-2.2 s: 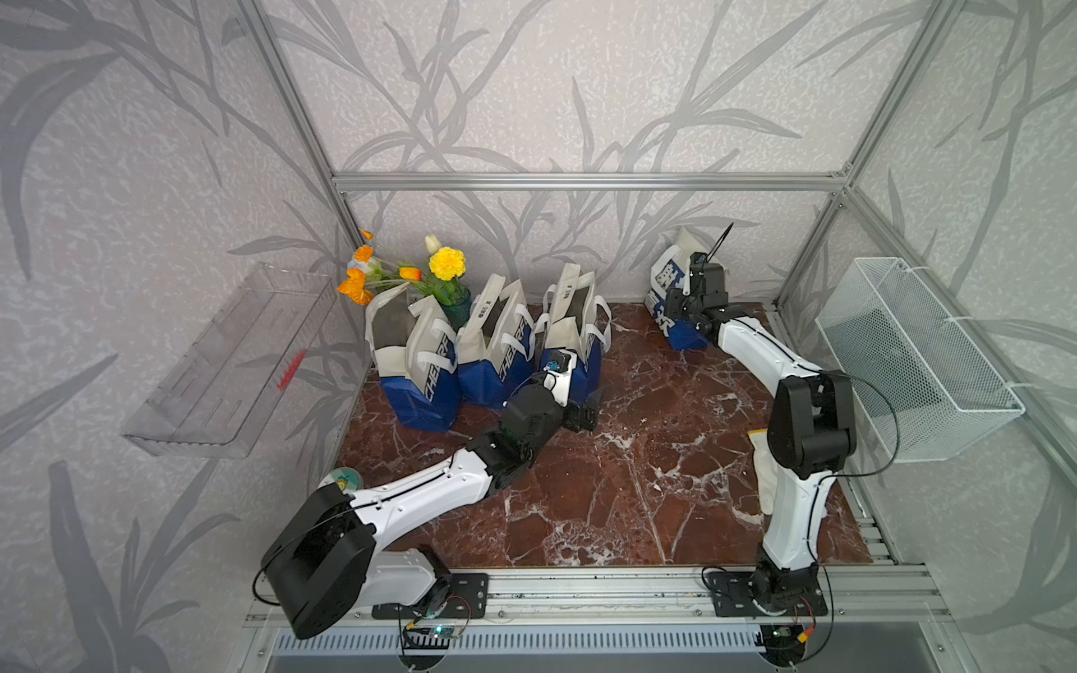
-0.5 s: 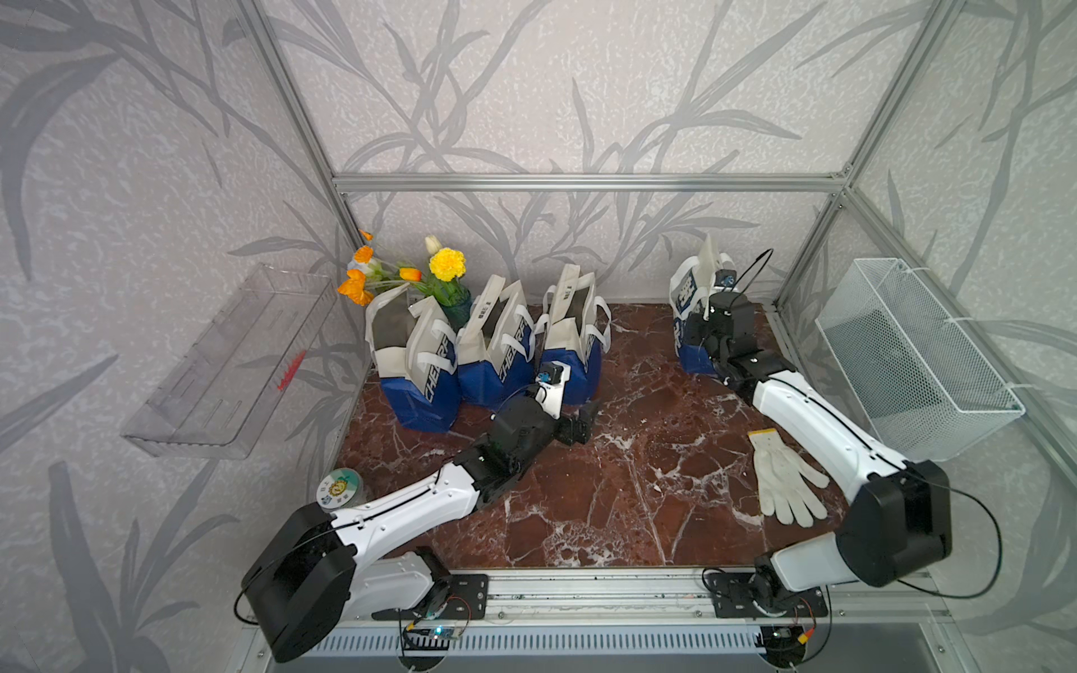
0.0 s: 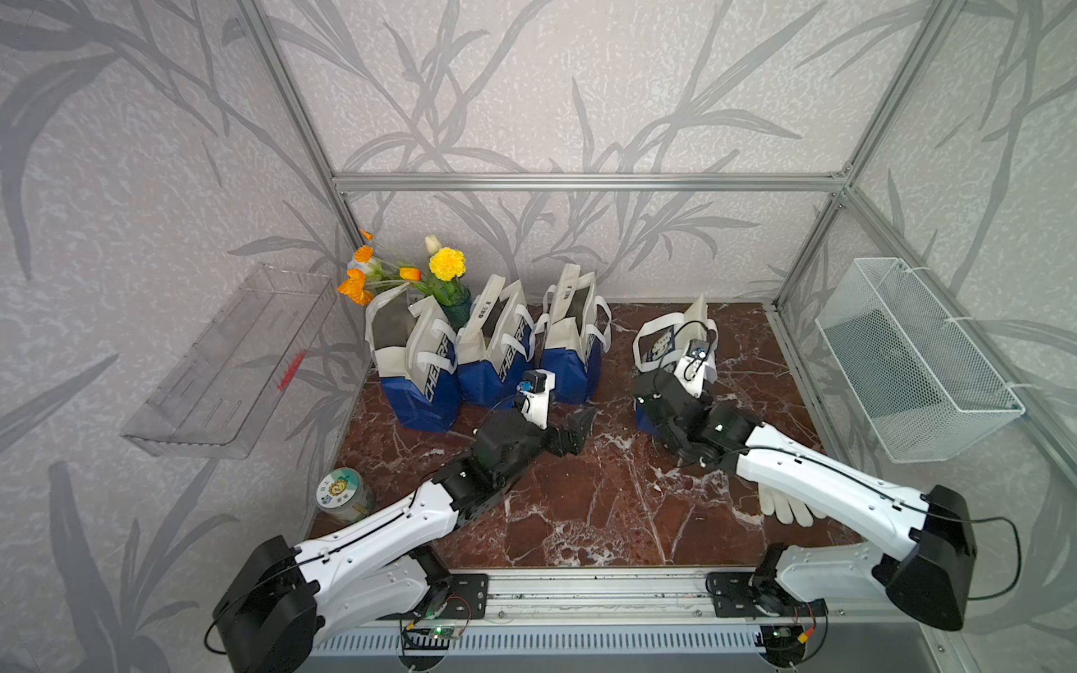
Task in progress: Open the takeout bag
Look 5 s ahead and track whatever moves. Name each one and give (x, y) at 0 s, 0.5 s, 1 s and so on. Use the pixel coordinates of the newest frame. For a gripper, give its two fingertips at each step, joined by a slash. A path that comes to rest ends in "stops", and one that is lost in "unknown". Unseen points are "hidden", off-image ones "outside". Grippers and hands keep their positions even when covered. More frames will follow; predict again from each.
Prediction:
blue and white takeout bag: (675, 365) (661, 379) (657, 383) (657, 385) (658, 384) (657, 377) (652, 373) (648, 377) (651, 385) (640, 402) (641, 409)
robot's left gripper: (557, 396)/(593, 409) (552, 408)/(589, 420) (557, 410)/(592, 424) (607, 435)/(642, 458) (650, 413)/(686, 428) (647, 392)/(683, 394) (632, 382)/(654, 382) (631, 389)/(632, 390) (631, 396)/(631, 396) (622, 407)/(622, 407) (616, 407)/(617, 407)
robot's right gripper: (676, 375)/(676, 375) (643, 381)/(667, 391) (616, 418)/(646, 421) (671, 393)/(704, 378) (739, 395)/(780, 382) (729, 406)/(769, 394) (722, 410)/(760, 398) (699, 414)/(733, 398) (626, 410)/(647, 387) (607, 377)/(625, 361) (614, 372)/(634, 357)

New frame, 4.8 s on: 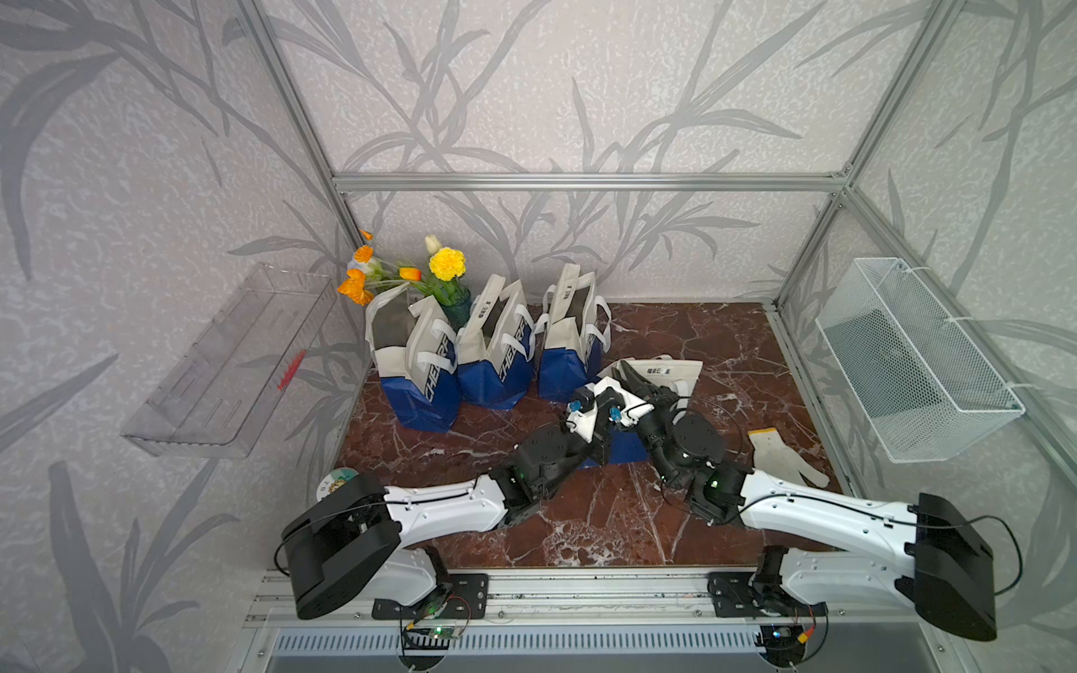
blue and white takeout bag: (641, 409) (640, 409) (640, 407) (636, 408) (631, 413) (625, 416) (625, 420) (623, 432) stops
robot's left gripper: (619, 406)/(619, 406) (615, 406)/(615, 406) (613, 405)/(613, 405) (613, 406)/(613, 406) (604, 404)/(604, 404) (601, 401)/(601, 401) (595, 418)/(595, 418) stops
robot's right gripper: (615, 367)/(622, 362) (627, 378)/(652, 360) (617, 388)/(637, 371) (611, 383)/(624, 371) (605, 359)/(605, 359) (614, 356)/(614, 356) (640, 328)/(640, 328) (641, 357)/(662, 336) (589, 413)/(601, 389) (588, 393)/(592, 386) (593, 374)/(593, 374)

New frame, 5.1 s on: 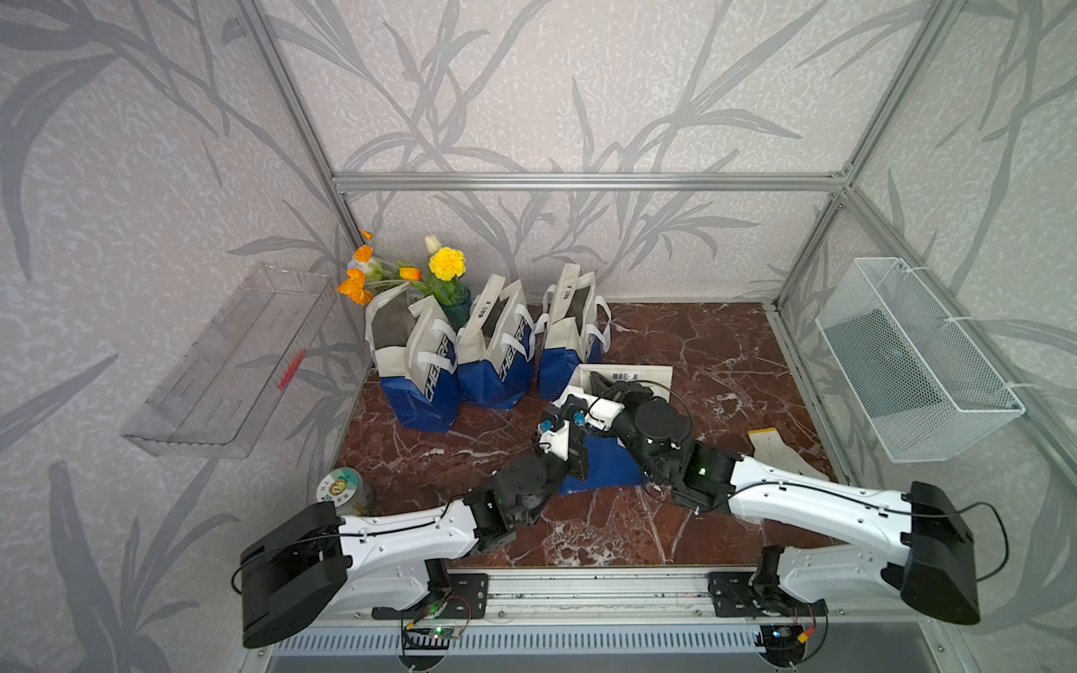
robot's right gripper: (594, 372)/(594, 372) (603, 362)/(603, 362) (610, 372)/(611, 368) (610, 417)/(625, 394) (592, 412)/(603, 393) (589, 402)/(596, 392) (601, 381)/(601, 381) (599, 376)/(613, 357) (594, 416)/(606, 393) (591, 394)/(592, 392) (591, 372)/(591, 372)

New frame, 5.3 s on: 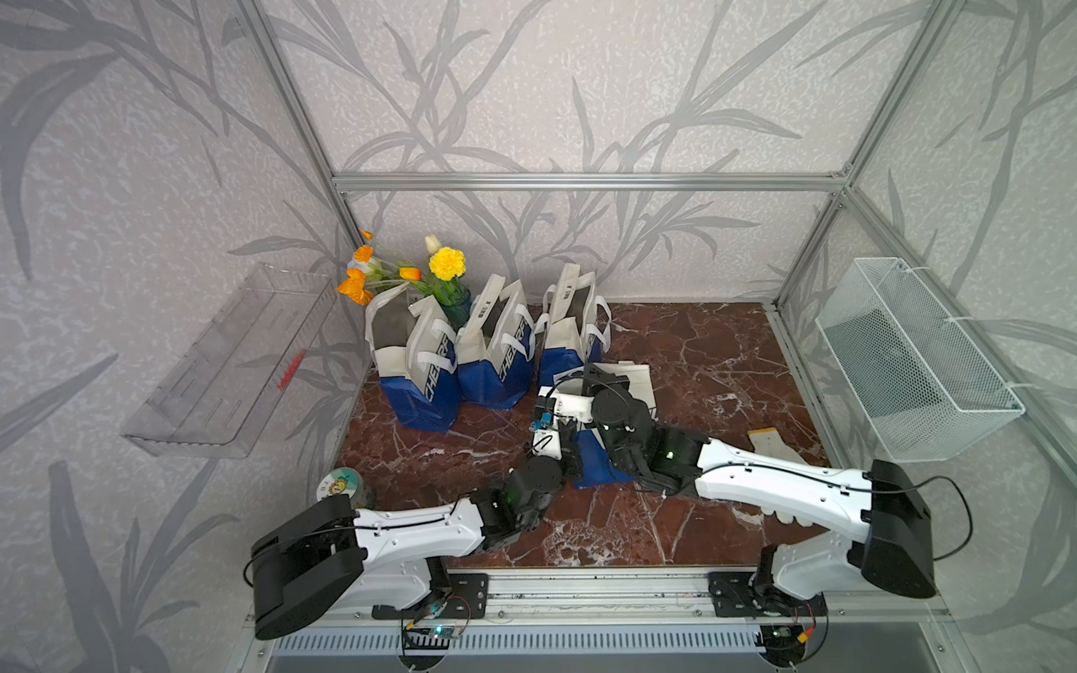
blue and white takeout bag: (604, 426) (604, 409) (611, 426) (616, 444) (606, 422) (601, 409) (600, 408) (600, 407) (603, 409) (605, 406) (614, 386)
robot's left gripper: (576, 426)/(576, 426) (574, 428)/(574, 428) (576, 433)/(577, 433) (580, 435)/(580, 435) (583, 431)/(583, 431) (587, 433)/(587, 433) (587, 433)/(587, 433) (587, 431)/(587, 431) (585, 431)/(585, 431) (584, 435)/(584, 435) (607, 425)/(607, 425)
robot's right gripper: (589, 364)/(589, 364) (581, 350)/(581, 350) (609, 370)/(621, 349) (622, 418)/(639, 392) (640, 411)/(660, 385) (612, 421)/(627, 397) (616, 392)/(628, 376) (616, 363)/(616, 363) (618, 341)/(618, 341) (616, 319)/(616, 318) (663, 364)/(688, 341)

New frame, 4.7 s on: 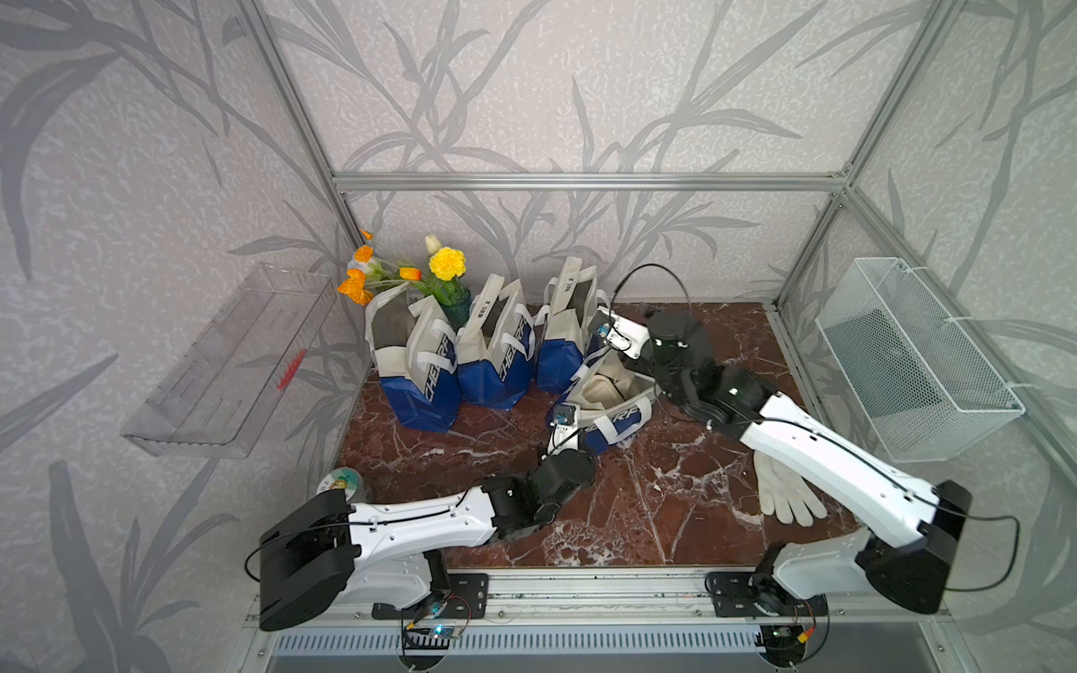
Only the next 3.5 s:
blue and white takeout bag: (606, 402) (621, 372) (633, 355) stops
robot's left gripper: (586, 434)/(586, 434) (630, 406)/(631, 406) (618, 369)/(646, 370) (578, 404)/(616, 425) (482, 420)/(528, 430) (445, 415)/(490, 410) (404, 417)/(446, 404) (406, 404)/(446, 390)
robot's right gripper: (625, 331)/(641, 306) (675, 390)/(700, 371) (684, 416)/(710, 399) (685, 424)/(732, 402) (700, 409)/(748, 400) (699, 413)/(740, 409) (687, 401)/(727, 393) (688, 389)/(727, 383)

